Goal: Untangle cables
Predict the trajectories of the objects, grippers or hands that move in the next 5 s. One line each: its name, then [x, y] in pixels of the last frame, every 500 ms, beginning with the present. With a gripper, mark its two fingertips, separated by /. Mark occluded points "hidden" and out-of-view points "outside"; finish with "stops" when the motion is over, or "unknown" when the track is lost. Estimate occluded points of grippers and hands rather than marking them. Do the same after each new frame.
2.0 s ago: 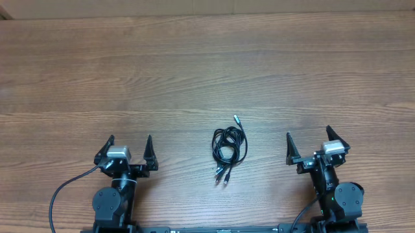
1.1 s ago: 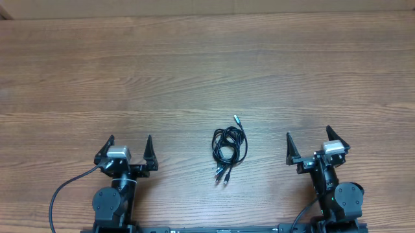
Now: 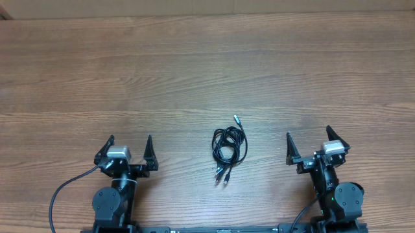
robot's left gripper: [115, 136]/[149, 136] [115, 136]/[149, 136] [115, 136]/[149, 136] [115, 136]/[149, 136] [115, 136]/[149, 136] [115, 136]/[149, 136] [116, 142]/[151, 142] [112, 138]/[149, 139] [126, 135]/[161, 138] [166, 137]/[196, 146] [197, 127]/[226, 134]

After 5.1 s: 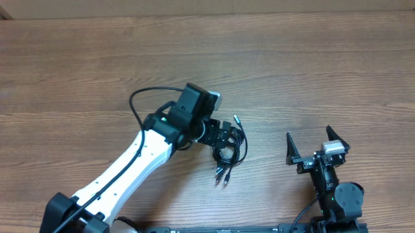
tangled black cable bundle: [229, 147] [229, 147] [229, 147] [229, 147] [231, 148] [233, 149] [233, 133] [221, 124] [204, 126] [211, 137] [218, 148]
robot's left gripper: [202, 125]/[231, 133] [213, 125]/[240, 133] [220, 127]/[236, 131] [222, 127]/[233, 132] [229, 133]/[230, 134] [230, 133]/[231, 134] [230, 110]/[230, 110] [201, 107]/[201, 107] [185, 112]/[185, 112] [180, 114]/[180, 114] [194, 122]/[194, 123]
robot's right gripper: [290, 133]/[326, 127] [290, 133]/[326, 127] [290, 133]/[326, 127] [290, 133]/[326, 127] [290, 133]/[326, 127] [290, 133]/[326, 127] [290, 133]/[326, 127] [290, 133]/[326, 127] [288, 133]/[322, 127] [270, 148]/[290, 137] [278, 161]/[302, 147]

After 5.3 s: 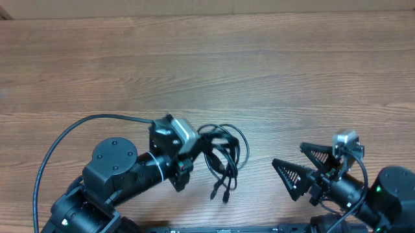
tangled black cable bundle: [222, 155] [233, 159] [246, 152] [258, 160] [263, 157] [275, 148] [272, 144] [265, 140] [274, 145] [283, 149] [279, 145]
robot's left gripper: [211, 139]/[211, 139] [222, 142]/[222, 142] [237, 131]/[237, 131] [244, 140]/[244, 140] [250, 138]/[250, 138] [267, 138]/[267, 139] [276, 130]/[276, 130] [258, 123]/[258, 123] [258, 134]/[258, 134] [283, 140]/[283, 140] [295, 130]/[295, 130]
robot's right gripper: [275, 161]/[299, 144] [267, 190]/[275, 155] [267, 196]/[272, 161] [267, 190]/[274, 157] [266, 188]/[275, 156] [266, 185]/[276, 156] [267, 183]/[278, 157] [269, 173]/[286, 152] [268, 175]/[282, 151] [268, 179]/[280, 154] [268, 182]/[279, 158]

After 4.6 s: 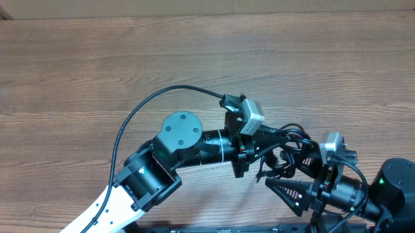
tangled black cable bundle: [285, 150] [278, 144] [270, 137] [266, 152] [266, 166] [278, 150] [283, 142] [282, 136] [281, 131] [275, 137] [270, 150]
robot's left gripper: [287, 138]/[287, 138] [297, 128]/[297, 128] [281, 116]/[281, 117] [270, 140]/[270, 140] [279, 150]/[280, 150] [259, 132]/[279, 161] [247, 130]/[272, 157] [236, 127]/[264, 145] [229, 115]/[261, 128] [222, 95]/[257, 106] [213, 102]/[247, 112]
robot's right gripper: [268, 180]/[280, 155] [268, 184]/[279, 160] [271, 176]/[285, 157] [277, 163]/[295, 150] [279, 161]/[279, 160] [297, 144]/[297, 144] [295, 143]/[295, 143] [290, 144]/[290, 144] [285, 148]/[285, 148] [278, 159]/[278, 159] [289, 152]/[289, 152]

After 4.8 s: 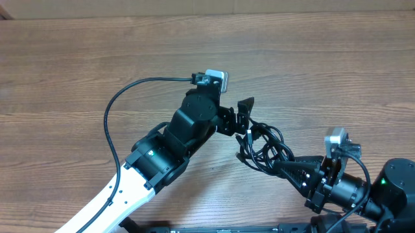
tangled black cable bundle: [266, 149] [275, 151] [275, 152] [266, 152] [259, 143] [268, 148] [269, 156] [259, 159] [259, 154] [262, 136] [274, 124]
robot's left gripper: [217, 91]/[252, 100] [227, 115]/[257, 135] [245, 133]/[268, 158] [246, 136]/[271, 161] [220, 120]/[253, 131] [224, 115]/[246, 129] [240, 132]/[255, 158] [243, 141]/[251, 159] [243, 135]/[244, 136] [250, 130]/[250, 130] [239, 96]/[240, 96]
robot's right gripper: [277, 161]/[277, 161] [294, 147]/[294, 147] [285, 156]/[285, 156] [278, 161]/[278, 161] [274, 162]/[274, 162] [281, 157]/[281, 157] [283, 156]/[283, 156] [269, 176]/[269, 176] [283, 163]/[283, 163] [294, 150]/[312, 149] [282, 144]/[299, 143]

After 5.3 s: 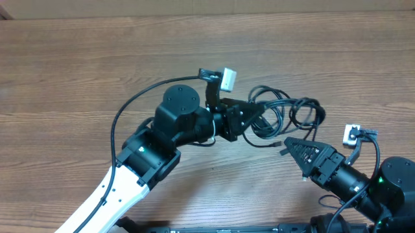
tangled black cable bundle: [285, 118] [297, 133] [286, 124] [277, 116] [293, 127] [297, 133] [290, 135] [278, 140] [266, 148] [272, 153] [277, 158]
robot's left gripper: [260, 107]/[261, 107] [275, 124]/[276, 124] [263, 114]/[264, 114] [257, 105]/[258, 105] [278, 120]/[278, 120] [279, 123]/[279, 123] [272, 124]/[273, 125] [260, 130]/[261, 130] [254, 135]/[254, 136] [216, 107]/[243, 127] [238, 132]/[255, 153]
robot's right gripper: [286, 141]/[293, 147] [293, 143]/[296, 146] [297, 144]/[297, 144] [292, 142]/[303, 146] [294, 142]/[301, 145] [302, 146]/[302, 146] [307, 146]/[321, 152] [296, 150]/[324, 153] [291, 160]/[303, 156] [287, 161]/[288, 161] [296, 149]/[296, 149]

